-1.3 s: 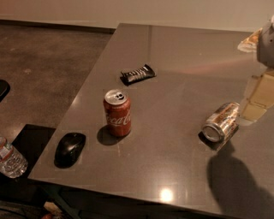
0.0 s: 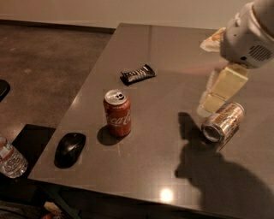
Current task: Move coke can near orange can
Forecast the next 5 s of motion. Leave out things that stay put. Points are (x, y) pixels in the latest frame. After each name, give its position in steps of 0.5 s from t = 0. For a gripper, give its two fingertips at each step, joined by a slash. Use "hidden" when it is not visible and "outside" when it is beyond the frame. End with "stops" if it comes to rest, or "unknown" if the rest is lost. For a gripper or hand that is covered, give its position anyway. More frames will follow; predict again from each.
red coke can: (118, 113) (118, 113) (118, 113) (118, 113) (118, 113) (118, 113) (118, 113) (121, 108) (136, 100) (155, 93) (171, 92)
robot gripper: (202, 113)/(202, 46) (179, 115)/(177, 51) (156, 117)/(152, 56) (139, 121)/(133, 63) (132, 130)/(123, 73) (124, 129)/(117, 81) (114, 119)/(111, 91) (117, 114)/(115, 87) (131, 104)/(131, 79) (150, 95)/(152, 72) (166, 93)/(171, 71)

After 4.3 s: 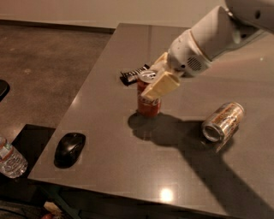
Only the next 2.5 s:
red coke can: (149, 94) (166, 92) (182, 91) (195, 91) (198, 93) (202, 96)
robot gripper: (144, 96)/(146, 73) (161, 94)/(165, 72) (177, 92)/(183, 71) (190, 93)/(197, 70) (194, 97)/(202, 70) (197, 101)/(207, 70)

